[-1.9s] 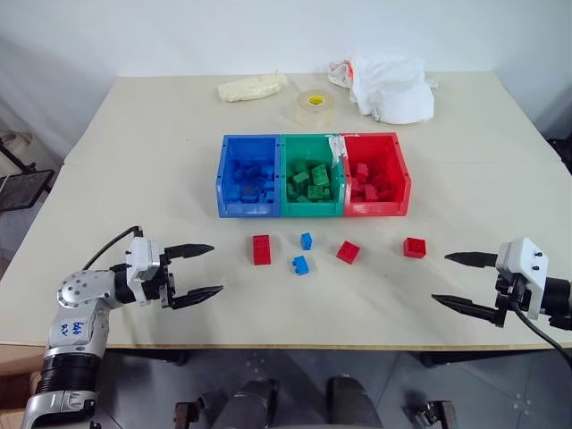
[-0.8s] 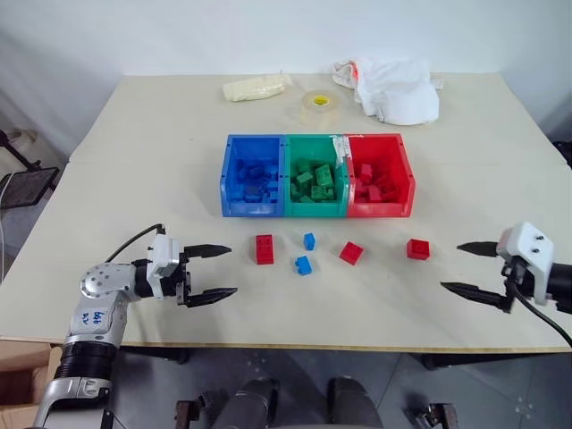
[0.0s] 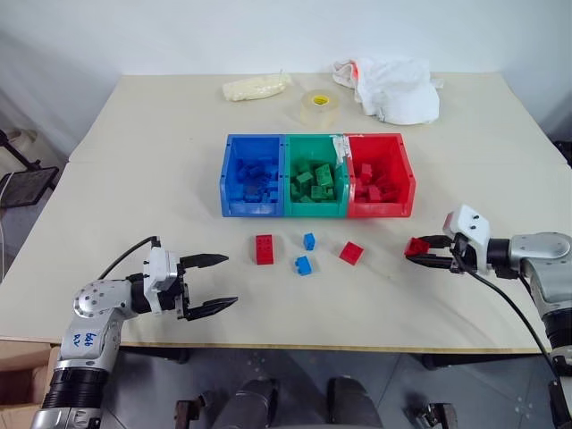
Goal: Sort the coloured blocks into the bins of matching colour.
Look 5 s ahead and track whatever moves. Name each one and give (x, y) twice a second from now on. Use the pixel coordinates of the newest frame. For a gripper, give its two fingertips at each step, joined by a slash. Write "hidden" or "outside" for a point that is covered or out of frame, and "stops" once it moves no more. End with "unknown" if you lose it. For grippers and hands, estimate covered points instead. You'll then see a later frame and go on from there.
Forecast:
square red block: (416, 248) (382, 168) (375, 169) (366, 168) (366, 168) (366, 168) (363, 168) stops
square red block: (351, 253) (349, 253) (349, 252) (344, 251) (344, 251) (346, 239) (354, 177) (351, 165) stops
small blue block: (309, 241) (307, 241) (306, 241) (302, 241) stops
long red block: (265, 249) (263, 249) (261, 249) (257, 250) stops
left gripper: (229, 257)/(239, 298) (231, 251)/(241, 290) (231, 250)/(241, 289) (226, 244)/(236, 282) (224, 242)/(235, 279) (226, 245)/(237, 283) (231, 237)/(241, 274) (237, 235)/(246, 274) (236, 236)/(244, 274) (229, 242)/(237, 280) (223, 247)/(234, 286)
right gripper: (415, 239)/(405, 256) (387, 160)/(371, 179) (389, 180)/(375, 214) (421, 226)/(410, 264) (391, 237)/(383, 273) (344, 225)/(336, 253) (364, 163)/(349, 187) (369, 142)/(347, 173) (403, 210)/(392, 248) (383, 241)/(380, 283) (303, 249)/(304, 290)

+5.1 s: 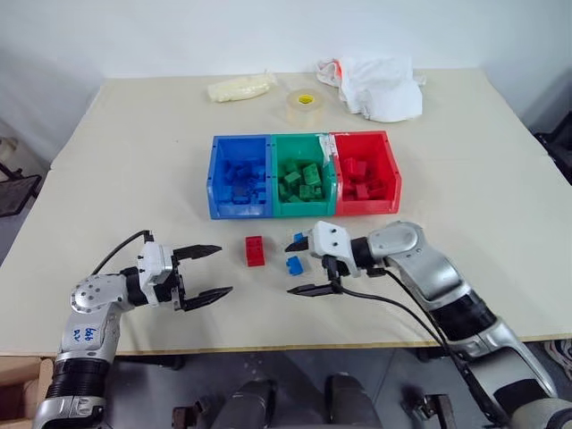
small blue block: (294, 265) (291, 271) (268, 241) (238, 207) (222, 184) (226, 184) (229, 183) (231, 183) (228, 183) (224, 183) (214, 186)
small blue block: (299, 240) hidden hidden hidden (301, 238) (303, 237) (306, 237) (296, 224) (267, 194) (234, 161) (220, 192)
long red block: (255, 251) (254, 251) (250, 252) (244, 254) (244, 254) (246, 253) (248, 252) (249, 252) (247, 253) (245, 254) (237, 256)
left gripper: (223, 248)/(233, 287) (221, 250)/(234, 289) (220, 245)/(234, 284) (220, 239)/(234, 277) (221, 234)/(235, 274) (221, 235)/(235, 274) (222, 236)/(235, 275) (222, 238)/(235, 278) (219, 239)/(234, 279) (217, 239)/(233, 278) (214, 238)/(232, 275)
right gripper: (284, 250)/(286, 291) (280, 265)/(283, 286) (265, 221)/(262, 246) (246, 168)/(236, 201) (254, 155)/(245, 198) (281, 183)/(273, 222) (308, 211)/(300, 246) (301, 210)/(293, 241) (270, 180)/(262, 207) (232, 150)/(226, 170) (229, 131)/(214, 171)

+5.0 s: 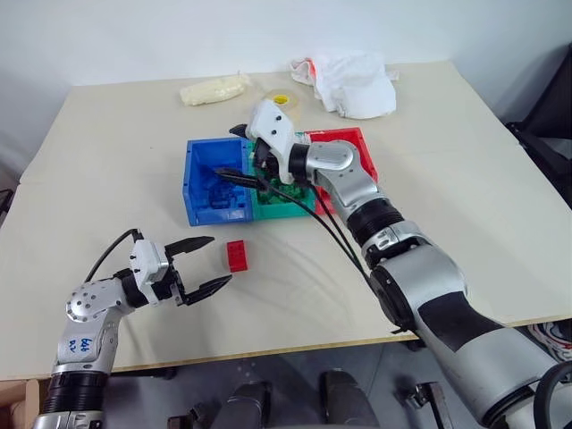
square red block: hidden (338, 166) (354, 169) (354, 169) (353, 169) (355, 169) (359, 170) (365, 170) (368, 169) (364, 168) (357, 167)
square red block: hidden (327, 165) (343, 167) (343, 167) (342, 167) (344, 167) (349, 168) (355, 168) (359, 168) (354, 167) (346, 166)
small blue block: (214, 186) (213, 184) (228, 182) (228, 181) (227, 181) (228, 181) (233, 181) (238, 180) (241, 180) (240, 180) hidden
small blue block: (220, 192) (221, 192) (235, 190) (235, 190) (234, 190) (236, 190) (240, 189) (246, 188) (248, 188) (247, 188) hidden
long red block: (237, 256) (237, 256) (249, 253) (250, 253) (249, 253) (243, 254) (252, 246) (293, 215) (347, 182) (367, 179) (363, 180)
left gripper: (214, 238)/(232, 275) (180, 259)/(206, 291) (156, 273)/(186, 303) (206, 244)/(235, 271) (235, 235)/(271, 258) (229, 247)/(268, 264) (241, 242)/(269, 253) (283, 209)/(304, 219) (337, 163)/(363, 179) (337, 159)/(366, 186) (291, 198)/(304, 237)
right gripper: (229, 131)/(214, 171) (320, 198)/(319, 238) (352, 210)/(354, 250) (354, 215)/(354, 255) (357, 216)/(353, 254) (360, 215)/(354, 254) (367, 215)/(361, 253) (394, 211)/(380, 249) (421, 212)/(399, 249) (418, 213)/(395, 250) (402, 204)/(385, 242)

